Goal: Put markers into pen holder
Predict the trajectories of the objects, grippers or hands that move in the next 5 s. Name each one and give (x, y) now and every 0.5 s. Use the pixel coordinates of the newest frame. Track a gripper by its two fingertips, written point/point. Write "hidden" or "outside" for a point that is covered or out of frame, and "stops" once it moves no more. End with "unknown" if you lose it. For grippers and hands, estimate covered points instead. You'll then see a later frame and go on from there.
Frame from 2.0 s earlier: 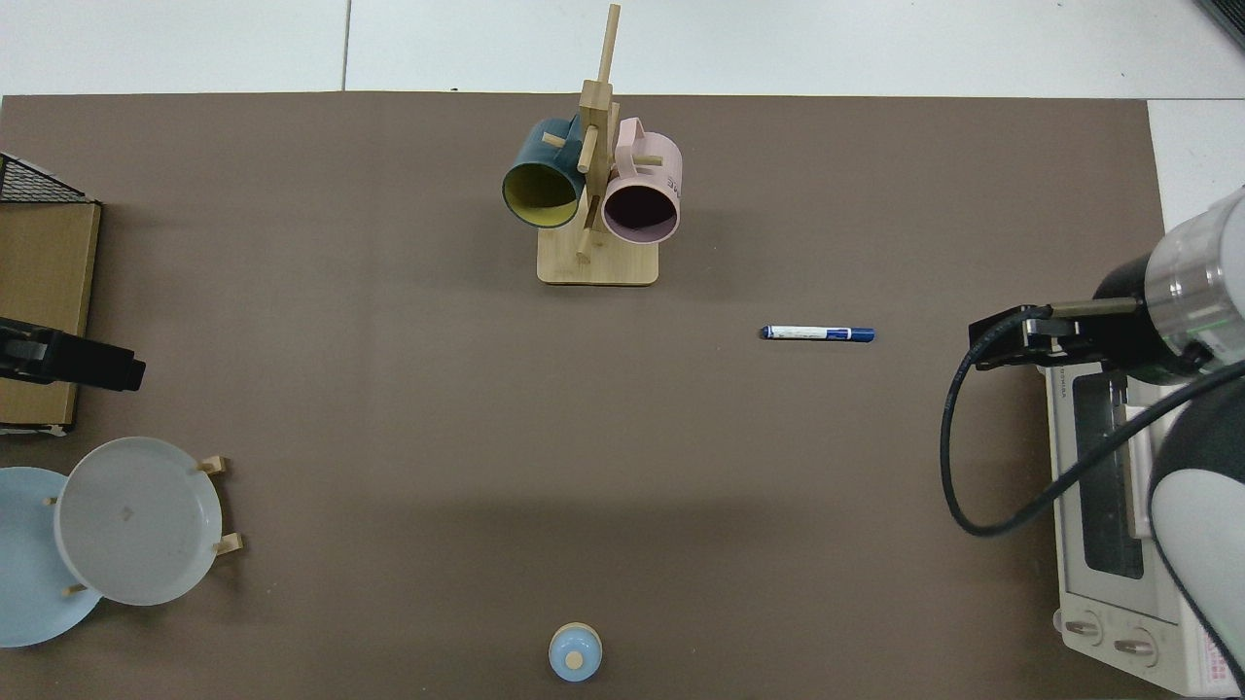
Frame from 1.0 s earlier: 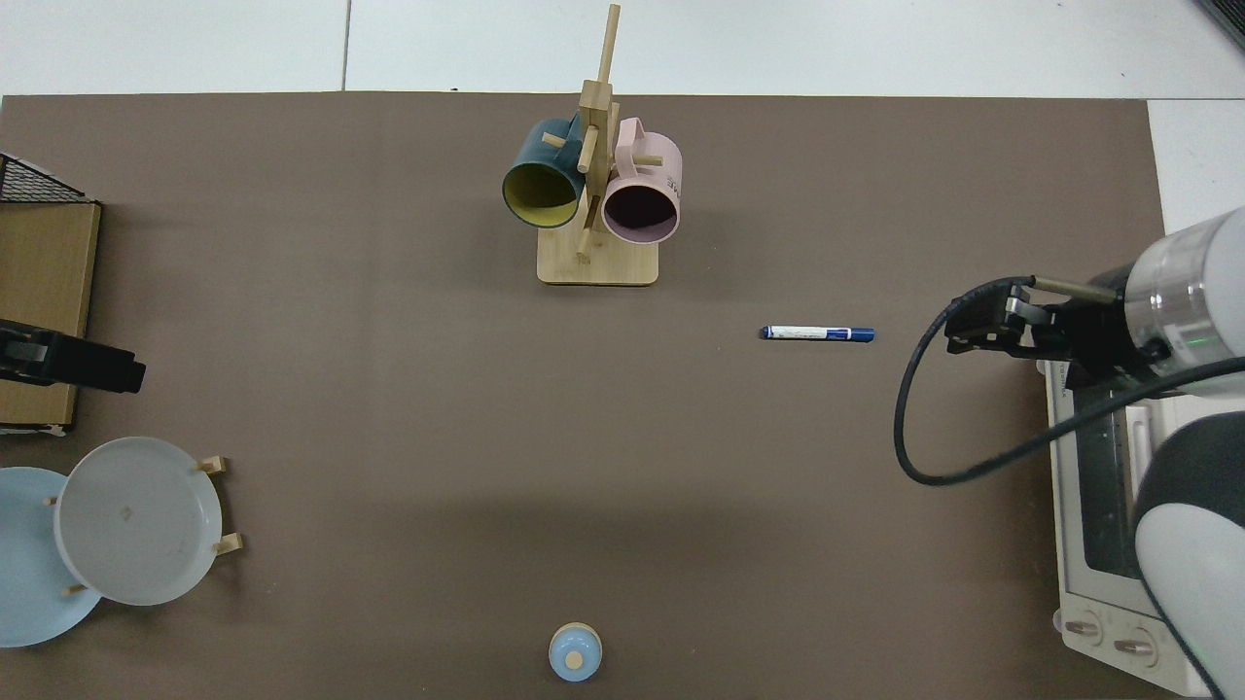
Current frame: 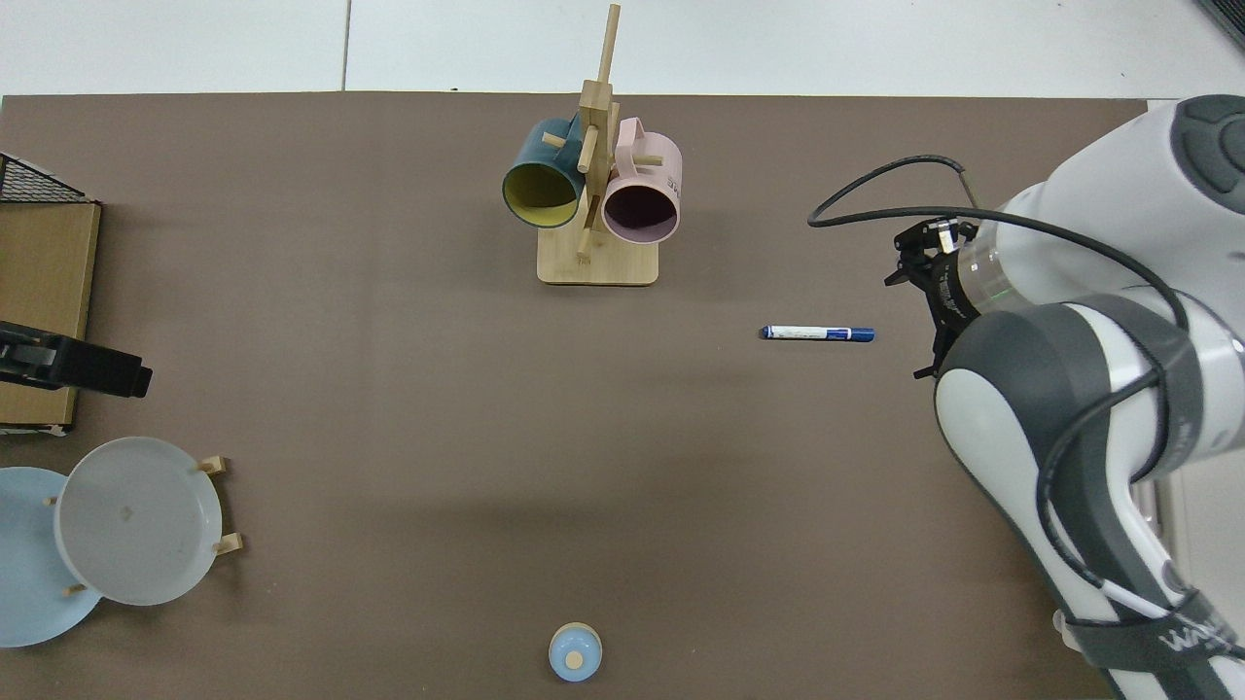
blue and white marker: (817, 332) (817, 332) (817, 332) (817, 332) (817, 332) (817, 332) (817, 331) (837, 317) (861, 334) (812, 403) (655, 444)
robot's left gripper: (140, 383)/(27, 365) (135, 383)/(21, 366) (141, 392)/(28, 374) (140, 403)/(27, 385) (149, 419)/(37, 399) (150, 423)/(39, 403) (148, 426)/(36, 407) (145, 428)/(32, 409) (146, 436)/(34, 417) (197, 445)/(86, 417) (337, 477)/(260, 403)
robot's right gripper: (925, 370)/(897, 285) (866, 348)/(844, 270) (840, 338)/(823, 269) (829, 356)/(815, 293) (843, 355)/(832, 293) (832, 355)/(824, 307) (828, 336)/(826, 325) (845, 322)/(843, 310) (887, 333)/(883, 318) (840, 414)/(835, 396) (679, 459)/(678, 440)

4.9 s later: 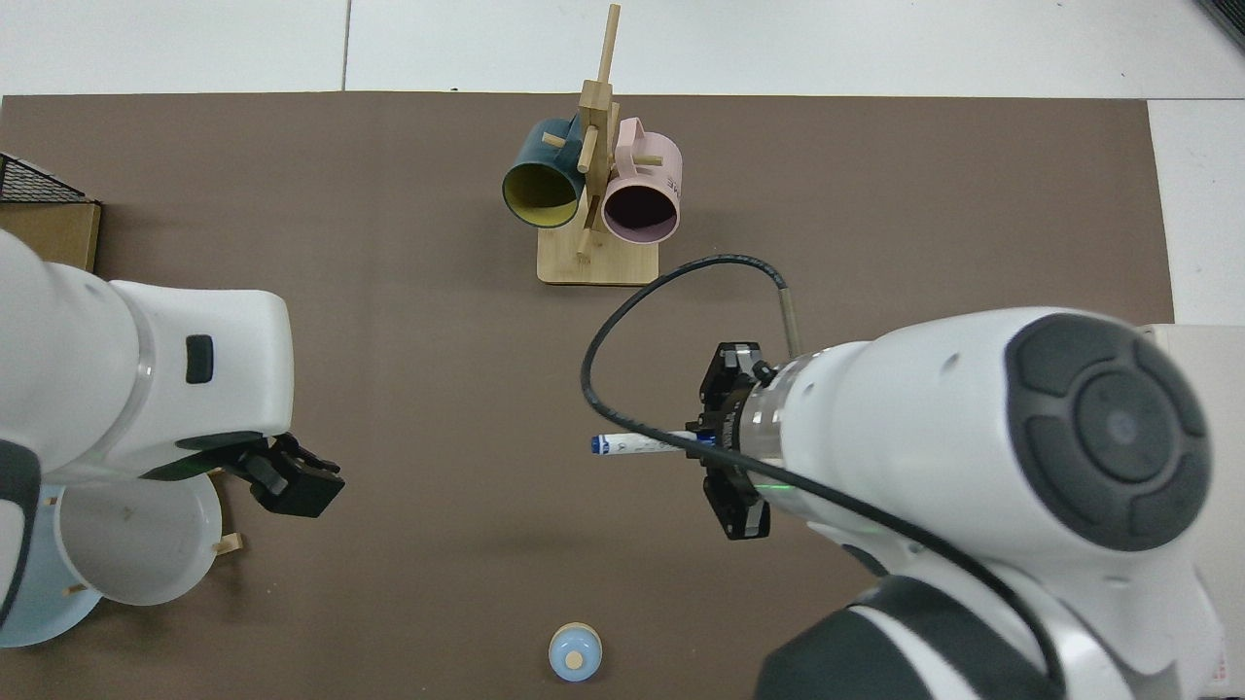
blue and white marker: (665, 441) (601, 457) (591, 465) (589, 467) (589, 467) (591, 463) (590, 458) (589, 457) (570, 437) (476, 419) (338, 407)
robot's left gripper: (323, 474)/(238, 408) (391, 487)/(356, 385) (501, 506)/(481, 407) (546, 502)/(529, 415) (561, 494)/(545, 420) (568, 479)/(556, 425) (575, 471)/(571, 451) (576, 471)/(571, 452) (555, 461)/(548, 442) (425, 443)/(416, 426) (264, 443)/(253, 427)
robot's right gripper: (702, 450)/(701, 431) (625, 468)/(625, 450) (615, 475)/(614, 457) (615, 476)/(613, 458) (615, 476)/(613, 458) (618, 473)/(617, 455) (625, 466)/(623, 448) (626, 464)/(625, 443) (749, 461)/(706, 369) (886, 396)/(796, 346) (973, 345)/(872, 343)

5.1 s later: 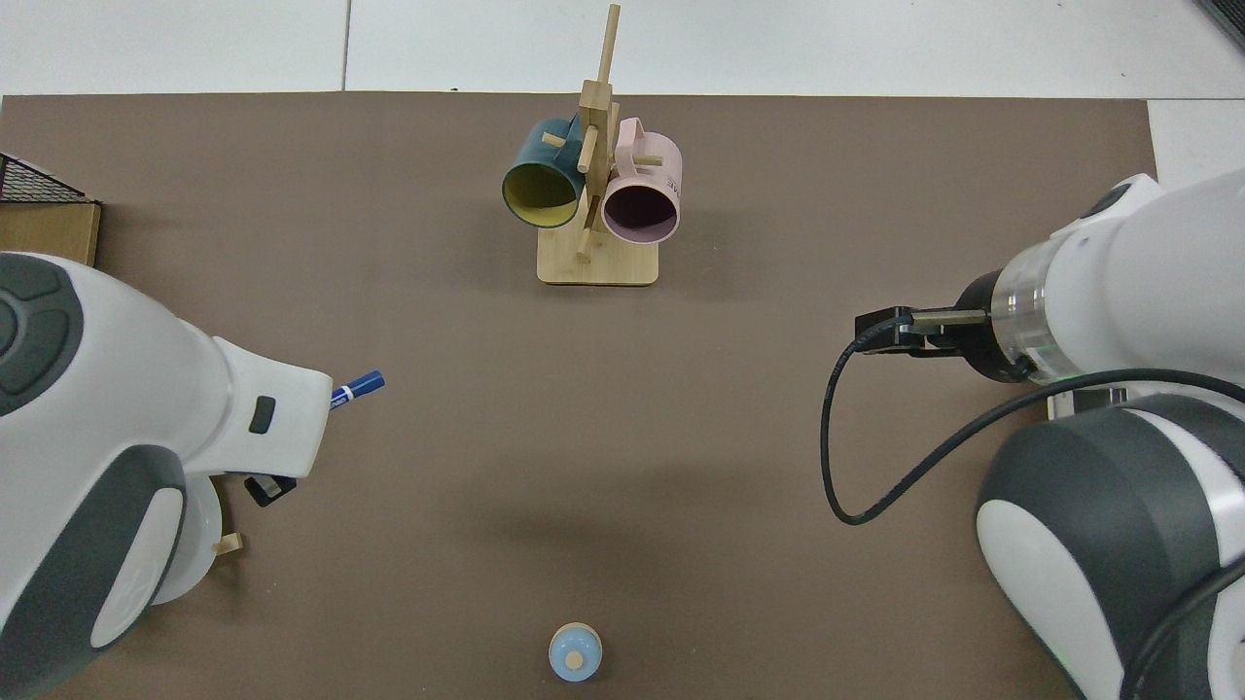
blue and white marker: (319, 404) (178, 378) (4, 352) hidden hidden hidden hidden hidden hidden hidden hidden
robot's left gripper: (217, 431)/(204, 415) (77, 437)/(61, 421) outside outside outside outside outside outside outside outside outside
robot's right gripper: (981, 341)/(880, 342) (1022, 311)/(915, 320) (1047, 350)/(937, 352) (1046, 381)/(937, 370) (1037, 384)/(928, 372) (1029, 359)/(922, 347) (1032, 348)/(925, 335) stops

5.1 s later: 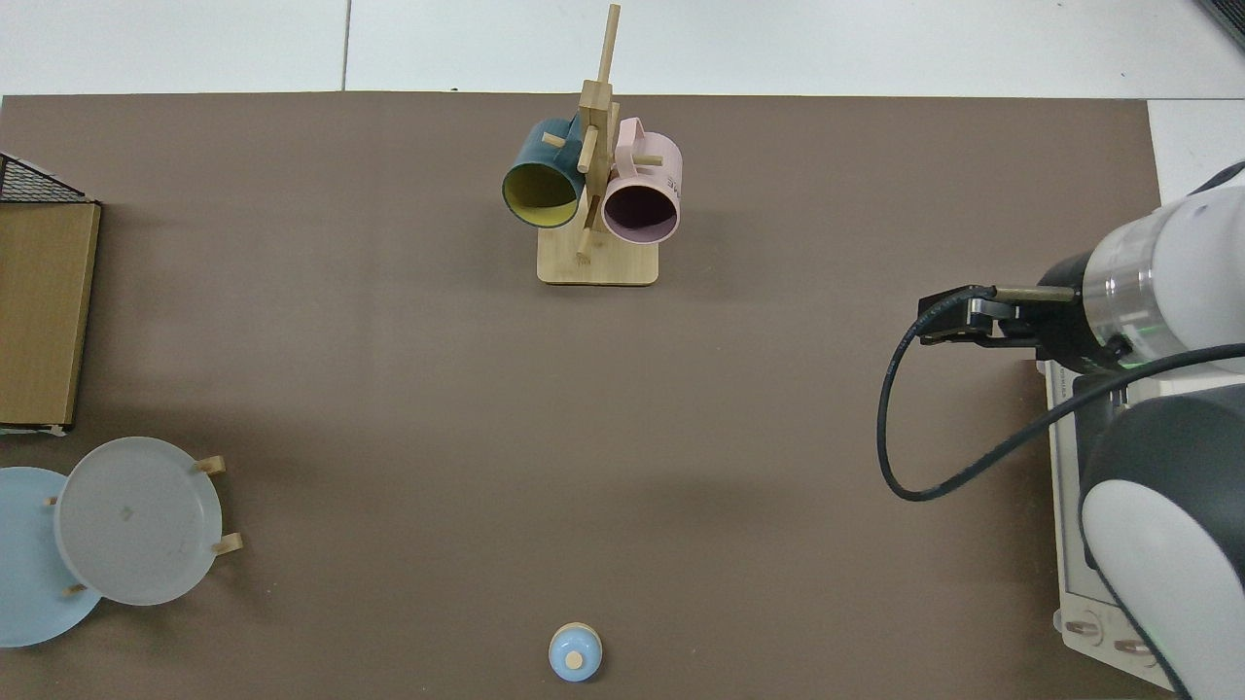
robot's left gripper: outside outside outside outside outside outside outside outside outside (67, 435)/outside (127, 407)/(14, 377)

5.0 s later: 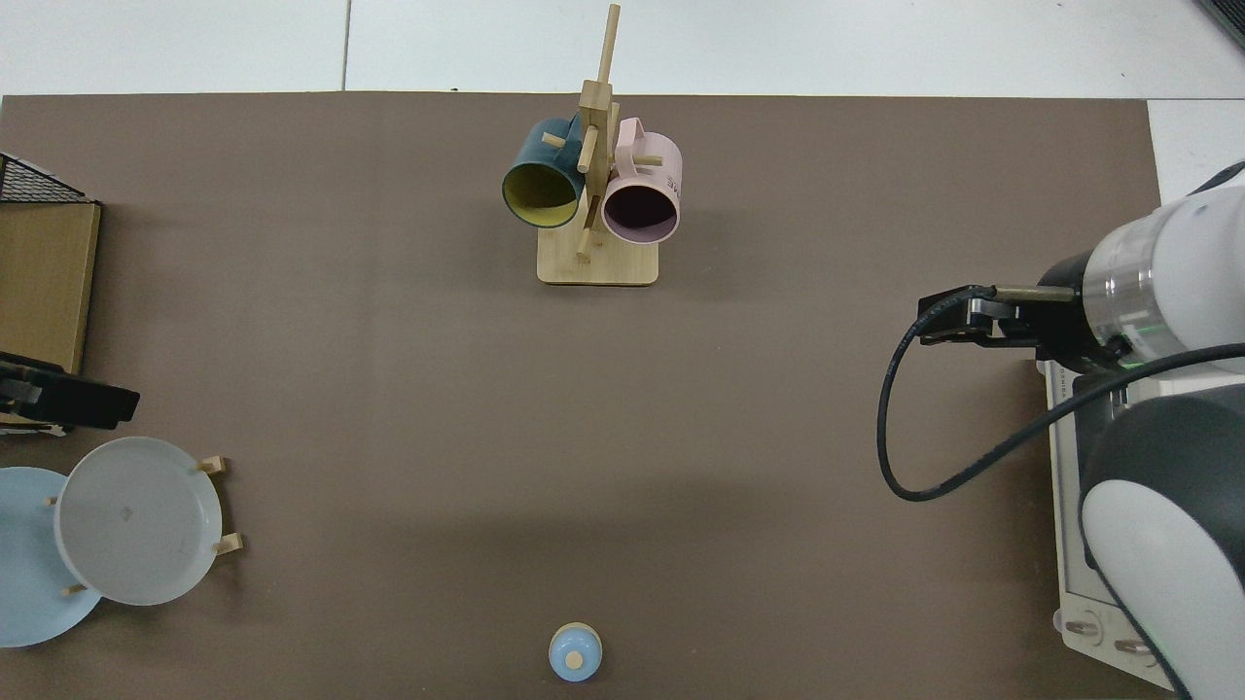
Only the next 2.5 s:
robot's left gripper: (127, 407)/(14, 377) (121, 387)/(6, 365) stops

